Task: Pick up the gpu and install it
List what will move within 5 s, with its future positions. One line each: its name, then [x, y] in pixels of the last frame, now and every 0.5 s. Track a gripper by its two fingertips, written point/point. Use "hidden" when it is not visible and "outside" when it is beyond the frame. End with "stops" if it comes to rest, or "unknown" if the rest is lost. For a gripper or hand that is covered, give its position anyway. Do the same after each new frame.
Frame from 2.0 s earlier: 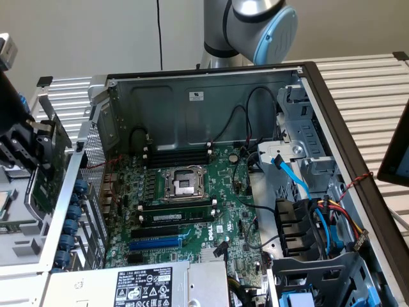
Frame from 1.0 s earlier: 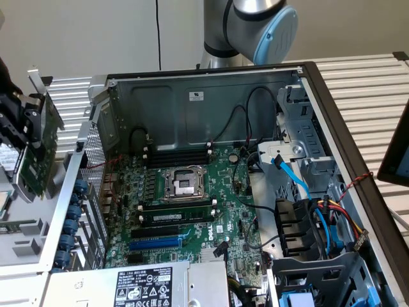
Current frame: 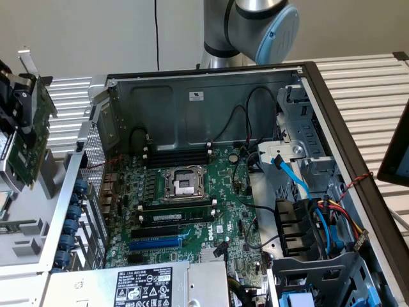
green graphics card with black fan: [29, 136] [27, 129] [25, 123] [23, 116] [23, 107] [24, 98] [26, 88] [29, 82] [37, 79] [53, 80] [69, 81]
black two-finger gripper: [19, 143]/[31, 143] [17, 137]/[29, 137] [15, 130]/[27, 130] [13, 123]/[25, 123] [13, 115]/[25, 115] [14, 106]/[26, 106] [15, 95]/[27, 95] [19, 88]/[31, 88] [28, 83]/[40, 83] [45, 83]/[58, 82] [62, 82]/[75, 81]

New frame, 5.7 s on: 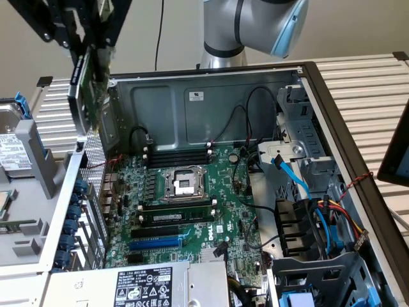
green graphics card with black fan: [92, 82] [109, 87] [125, 85] [143, 82] [159, 77] [169, 70] [175, 66] [177, 62] [178, 61] [186, 61] [190, 63]
black two-finger gripper: [86, 81]/[100, 80] [103, 84]/[117, 83] [118, 84]/[133, 83] [136, 83]/[150, 82] [152, 81]/[167, 80] [162, 75]/[177, 75] [167, 71]/[183, 71] [169, 68]/[185, 68] [170, 67]/[187, 67] [177, 67]/[194, 67] [182, 68]/[198, 68]

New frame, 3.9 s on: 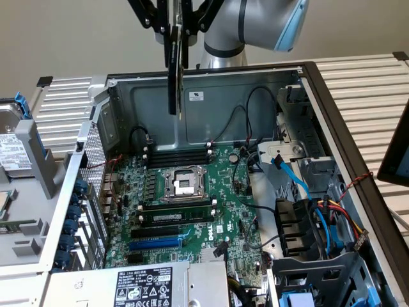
green graphics card with black fan: [177, 61] [184, 61] [190, 62] [191, 64] [191, 66] [190, 67] [189, 68] [187, 68] [185, 68] [183, 69] [181, 69]
black two-finger gripper: [169, 67]/[185, 67] [176, 67]/[193, 67] [182, 68]/[198, 67] [183, 70]/[198, 69] [183, 72]/[198, 70] [183, 74]/[197, 71] [182, 75]/[197, 71] [182, 75]/[196, 70] stops

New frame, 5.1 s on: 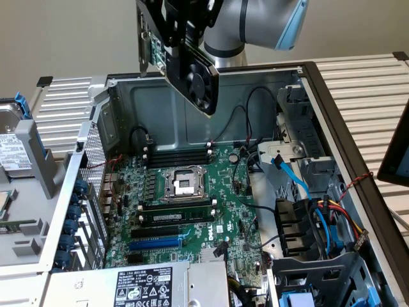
green graphics card with black fan: [181, 69] [179, 67] [177, 64] [175, 59] [172, 56] [170, 56] [167, 56] [167, 57] [168, 58] [172, 60] [174, 61]
black two-finger gripper: [181, 78]/[193, 70] [180, 76]/[191, 69] [178, 72]/[189, 65] [176, 69]/[186, 61] [174, 66]/[183, 59] [172, 67]/[181, 59] [171, 69]/[178, 61] [172, 71]/[178, 63] [175, 73]/[179, 65] [181, 76]/[184, 67] [185, 77]/[187, 68]

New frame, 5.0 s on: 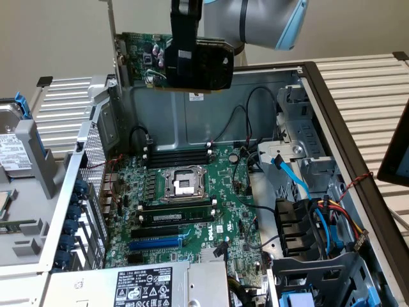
green graphics card with black fan: [174, 61] [174, 63] [174, 63] [174, 65] [169, 70] [163, 75] [161, 81] [161, 88] [161, 95] [162, 103] [163, 111]
black two-finger gripper: [185, 77]/[187, 68] [187, 77]/[188, 69] [187, 77]/[188, 68] [187, 78]/[187, 70] [181, 83]/[182, 75] [175, 88]/[176, 80] [173, 94]/[174, 86] [173, 100]/[173, 91] [173, 107]/[174, 99] [174, 115]/[174, 107] [174, 123]/[175, 115]

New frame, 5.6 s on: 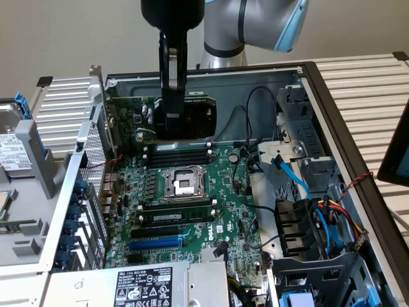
green graphics card with black fan: [162, 120] [158, 128] [155, 135] [151, 142] [150, 149] [151, 158] [152, 168] [152, 177] [153, 183] [153, 190] [153, 196]
black two-finger gripper: [173, 131]/[174, 123] [169, 139]/[169, 131] [165, 146]/[165, 138] [161, 153]/[162, 145] [160, 160]/[160, 152] [160, 168]/[161, 160] [161, 179]/[162, 170] [162, 187]/[162, 179] [162, 193]/[162, 185] [162, 199]/[162, 191] [162, 205]/[162, 197]

